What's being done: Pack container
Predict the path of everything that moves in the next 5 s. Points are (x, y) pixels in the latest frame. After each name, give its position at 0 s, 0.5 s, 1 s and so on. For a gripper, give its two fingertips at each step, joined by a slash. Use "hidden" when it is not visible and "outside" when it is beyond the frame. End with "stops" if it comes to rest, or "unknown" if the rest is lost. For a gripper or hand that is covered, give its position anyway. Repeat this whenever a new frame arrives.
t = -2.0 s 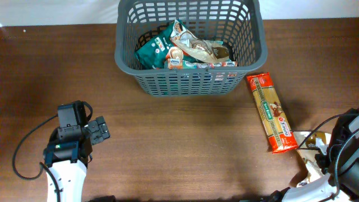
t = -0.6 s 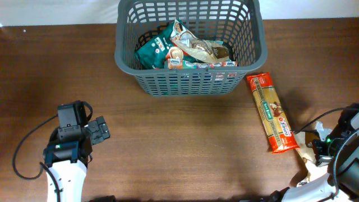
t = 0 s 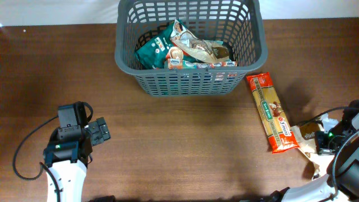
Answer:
beige and brown pouch: (316, 149) (311, 133) (307, 120) (302, 122) (301, 123) (301, 123) (301, 123) (301, 123) (301, 123) (301, 123) (308, 112)
robot's right gripper: (319, 154)/(319, 154) (316, 133)/(318, 134) (303, 120)/(313, 119) (297, 130)/(322, 126) (298, 126)/(323, 123) (294, 121)/(319, 121) (294, 120)/(318, 120) (294, 120)/(318, 120) (294, 120)/(318, 120) (293, 117)/(317, 118) (292, 119)/(312, 120)

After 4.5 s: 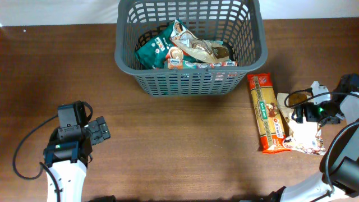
beige and brown pouch: (301, 123) (308, 112) (315, 101) (312, 86) (268, 55) (224, 24) (215, 45) (213, 48) stops
robot's right gripper: (293, 117)/(317, 118) (292, 119)/(312, 120) (303, 117)/(303, 117) (334, 73)/(334, 73) outside (227, 8)/(227, 8) (210, 45)/(230, 33) (258, 45)/(293, 41) (271, 74)/(303, 76) (272, 106)/(300, 108) (257, 123)/(280, 122)

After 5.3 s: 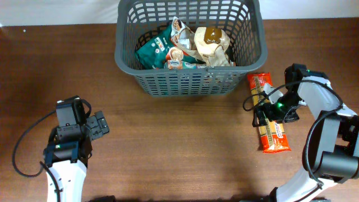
orange spaghetti packet: (268, 113) (271, 111) (271, 111) (271, 111) (271, 111) (273, 109) (278, 104) (312, 55) (310, 17) (241, 37) (208, 26)
robot's right gripper: (254, 125)/(276, 122) (258, 122)/(281, 120) (265, 124)/(289, 121) (262, 120)/(286, 116) (259, 120)/(282, 116) (271, 116)/(273, 116) (274, 111)/(277, 111) (306, 66)/(308, 68) (311, 11)/(314, 12) (226, 41)/(228, 38) (210, 30)/(212, 27)

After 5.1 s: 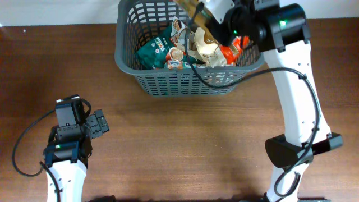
orange spaghetti packet: (206, 19) (205, 16) (206, 47) (203, 56) stops
robot's left gripper: (68, 130)/(97, 118) (68, 130)/(97, 118) (68, 130)/(97, 118) (68, 129)/(97, 118) (60, 123)/(92, 112) (19, 125)/(65, 111) outside/(27, 147) outside/(8, 171) outside/(9, 172) outside/(7, 170) outside/(19, 158)
robot's right gripper: (208, 21)/(210, 19) (203, 14)/(205, 12) (212, 55)/(213, 53) (210, 62)/(226, 41) (221, 8)/outside (305, 25)/outside outside (354, 184)/outside (311, 198)/outside (297, 165)/(336, 174) (289, 151)/(325, 158)

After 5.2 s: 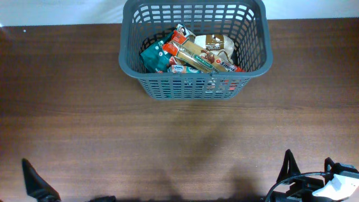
robot's left gripper: outside/(24, 160) outside/(58, 191) outside/(58, 192) outside/(58, 192) outside/(58, 192) outside/(58, 192) outside/(58, 192) outside/(58, 192) outside/(56, 190) outside/(45, 115) (73, 111)/(111, 111)
robot's right gripper: (289, 151)/(325, 158) (284, 156)/(319, 163) (284, 156)/(319, 163) (286, 154)/(322, 162) (303, 123)/(341, 130) (274, 113)/(308, 112) (260, 117)/(290, 114) (255, 122)/(282, 120) stops

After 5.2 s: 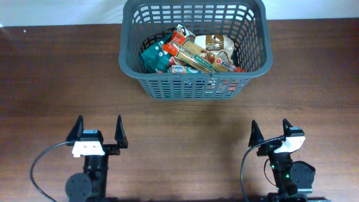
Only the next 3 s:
robot's left gripper: (83, 116)/(118, 116) (92, 123)/(123, 123) (94, 125)/(125, 126) stops

